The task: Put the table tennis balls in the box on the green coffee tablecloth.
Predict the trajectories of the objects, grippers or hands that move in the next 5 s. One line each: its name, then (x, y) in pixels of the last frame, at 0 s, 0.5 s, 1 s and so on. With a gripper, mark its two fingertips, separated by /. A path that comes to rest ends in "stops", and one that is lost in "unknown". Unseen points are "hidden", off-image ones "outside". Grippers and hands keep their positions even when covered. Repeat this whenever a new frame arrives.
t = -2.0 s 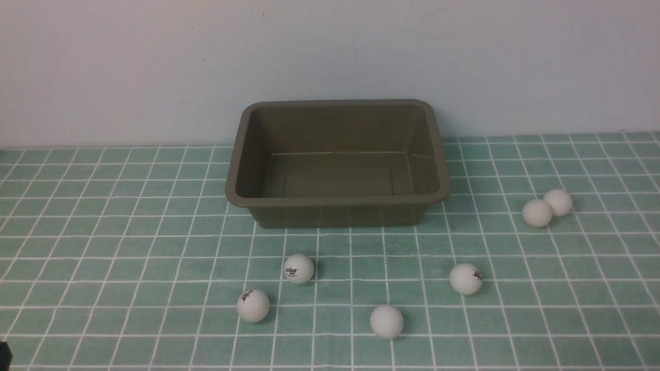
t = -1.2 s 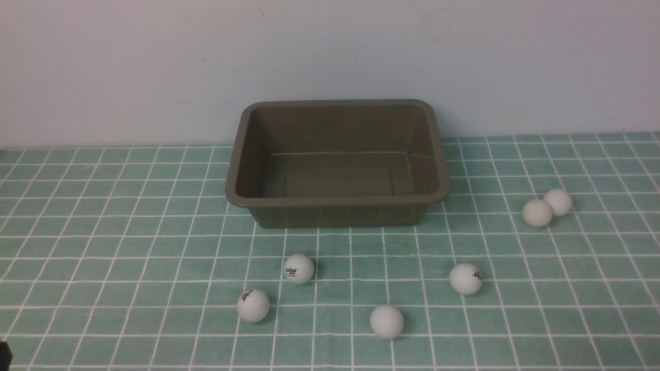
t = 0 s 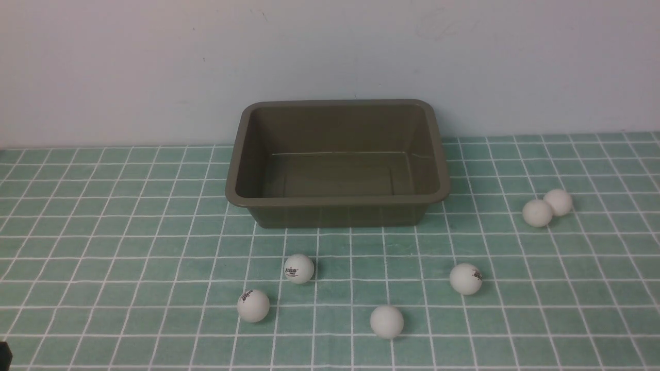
white table tennis ball: (558, 202) (558, 202) (558, 202) (558, 202) (558, 202) (558, 202) (558, 202) (558, 202) (559, 197) (543, 164) (458, 122)
robot's right gripper: outside outside outside (579, 145)/(579, 145) (593, 165)/(594, 165) (555, 154)/(581, 162) (553, 169)/(594, 182) (543, 190)/(583, 202) (546, 196)/(574, 204) (543, 154)/(569, 159) (416, 109)/(437, 114)

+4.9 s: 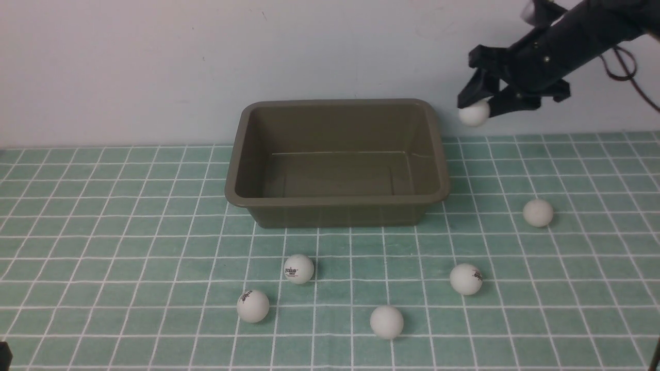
white table tennis ball: (473, 112) (398, 163) (380, 181) (369, 188) (348, 185) (329, 187) (316, 194) (316, 192) (318, 189) (323, 187) (325, 189)
white table tennis ball: (537, 212) (537, 212) (537, 212) (537, 212) (537, 212) (537, 212) (537, 212) (537, 210) (513, 173) (444, 136) (399, 176)
robot's right gripper: (453, 105)/(474, 112) (369, 143)/(390, 142) (365, 179)/(385, 176) (352, 125)/(378, 122) (515, 90)/(548, 89) (524, 191)/(556, 186) (523, 212)/(554, 206) (522, 222)/(548, 217) (500, 151)/(525, 148) (414, 142)/(436, 137) (383, 183)/(403, 175)

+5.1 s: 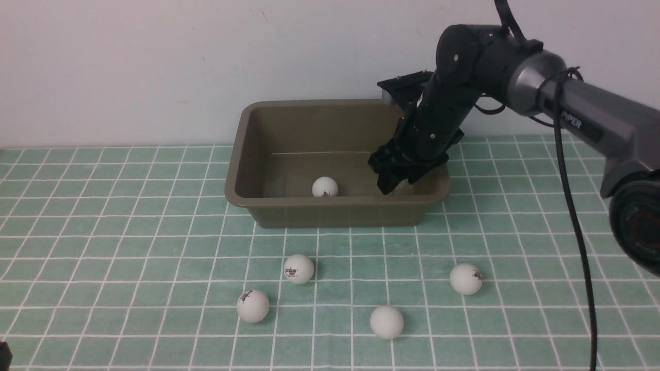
white table tennis ball: (400, 182) hidden hidden (357, 205) (358, 204) (363, 203) (362, 203) (362, 203) hidden (293, 207) hidden
white table tennis ball: (465, 278) (465, 278) (465, 278) (465, 278) (465, 278) hidden hidden hidden (404, 180) (391, 155) (376, 153)
robot's right gripper: (382, 188)/(403, 179) (382, 154)/(406, 143) (463, 111)/(494, 97) (480, 243)/(510, 230) (446, 280)/(472, 266) (450, 290)/(476, 275) (451, 284)/(473, 272) (378, 140)/(400, 130) (369, 154)/(395, 139) (362, 131)/(396, 116) (364, 306)/(384, 285)

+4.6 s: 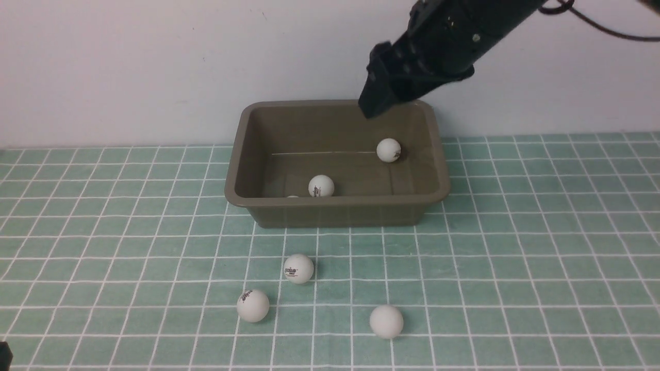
white table tennis ball: (389, 150) (373, 153) (358, 155) (353, 155) (359, 155) (366, 155) (366, 155) (363, 155) (361, 154) (363, 154) (367, 155)
white table tennis ball: (387, 322) (387, 322) (386, 323) (385, 329) (386, 331) hidden hidden hidden hidden (372, 202) (355, 205)
robot's left gripper: (4, 354)/(4, 354) (4, 354)/(4, 354) (4, 354)/(4, 354) (4, 354)/(4, 354) (4, 354)/(4, 354) (4, 354)/(4, 354) (4, 354)/(4, 354) (4, 354)/(4, 354) (4, 354)/(4, 354) (4, 354)/(4, 354) outside
robot's right gripper: (356, 189)/(388, 171) (367, 309)/(386, 288) (373, 329)/(391, 307) (373, 331)/(391, 309) (374, 340)/(393, 318) (374, 327)/(392, 305) (339, 143)/(359, 123) (370, 173)/(390, 158) (368, 174)/(389, 159) (366, 176)/(391, 158) (455, 53)/(458, 51)

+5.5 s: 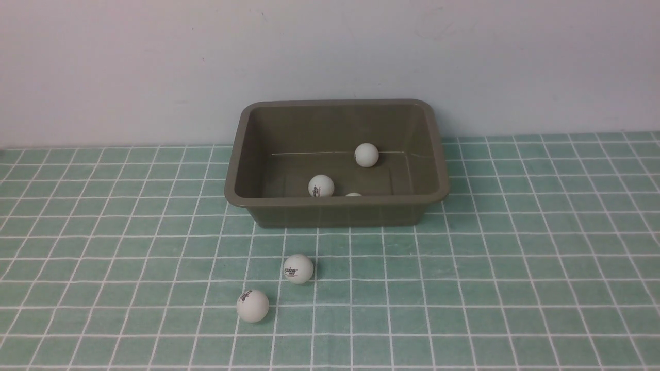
white table tennis ball: (353, 205) (362, 204) stops
white table tennis ball: (253, 306) (253, 306) (253, 306) (253, 306) (253, 306) (253, 306) (253, 306) (252, 306) hidden hidden (276, 165)
robot's left gripper: outside outside (14, 247)/(14, 247) (225, 283)/(232, 290) (232, 248)/(264, 269) (224, 275)/(257, 293) (235, 286)/(266, 302) (257, 288)/(287, 306) (242, 298)/(271, 316) (245, 304)/(264, 317) (279, 143)/(299, 155)

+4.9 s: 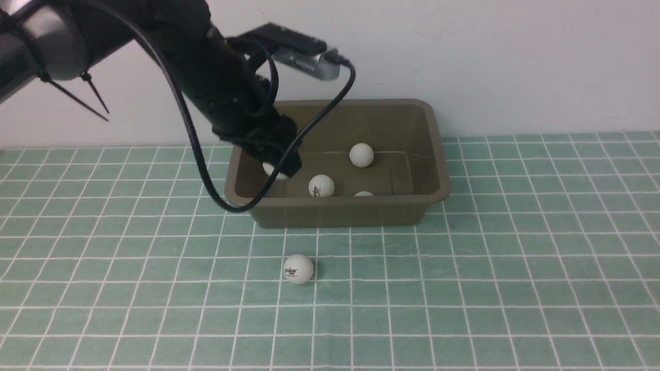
white table tennis ball: (321, 187) (321, 187) (356, 175) (382, 170) (392, 174) stops
white table tennis ball: (276, 165) hidden hidden (276, 181) hidden hidden hidden hidden (278, 185) stops
white table tennis ball: (298, 269) (298, 269) (298, 269) (298, 269) (298, 269) (298, 269) (299, 246) (302, 190) (307, 153) (311, 157) (311, 179)
robot's left gripper: (267, 179)/(286, 192) (295, 154)/(315, 167) (278, 151)/(306, 167) (292, 215)/(326, 226) (271, 264)/(303, 283) (286, 250)/(317, 268) (288, 265)/(318, 282) (284, 227)/(306, 241) (311, 130)/(331, 146) (298, 137)/(328, 157) (273, 70)/(274, 70)

